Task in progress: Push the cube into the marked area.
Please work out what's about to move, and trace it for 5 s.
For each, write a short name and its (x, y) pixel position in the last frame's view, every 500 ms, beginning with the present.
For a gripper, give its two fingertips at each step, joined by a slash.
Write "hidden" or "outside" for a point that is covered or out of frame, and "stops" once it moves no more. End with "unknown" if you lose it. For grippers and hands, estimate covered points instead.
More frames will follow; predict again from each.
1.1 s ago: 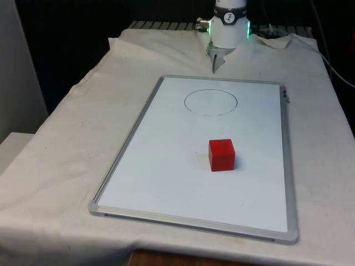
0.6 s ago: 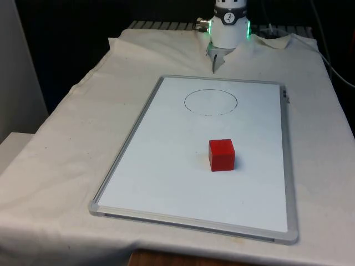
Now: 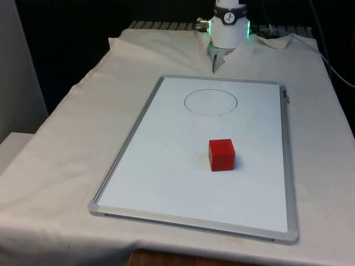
black robot gripper: outside (257, 26)/(262, 26) (265, 62)/(270, 62) (260, 101)/(264, 101) (248, 136)/(252, 136) (231, 161)/(235, 161) (228, 170)/(232, 170) (219, 171)/(223, 171) (210, 173)/(214, 173) (209, 169)/(213, 169) (215, 161)/(219, 161)

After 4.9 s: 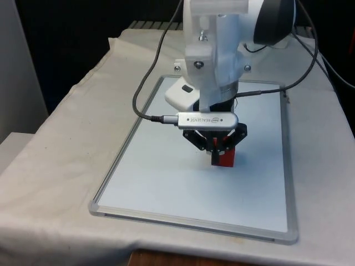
red cube: (224, 151) (231, 142) (238, 136) (240, 133) (237, 131) hidden hidden hidden (220, 96) stops
black robot gripper: (214, 163)/(217, 163) (220, 154)/(224, 154) (234, 148)/(238, 148) (244, 146)/(247, 146) (239, 141)/(243, 141) (229, 134)/(232, 134) (226, 125)/(229, 125) (222, 116)/(225, 116) (219, 106)/(222, 106) (222, 104)/(225, 104) (226, 98)/(230, 98)

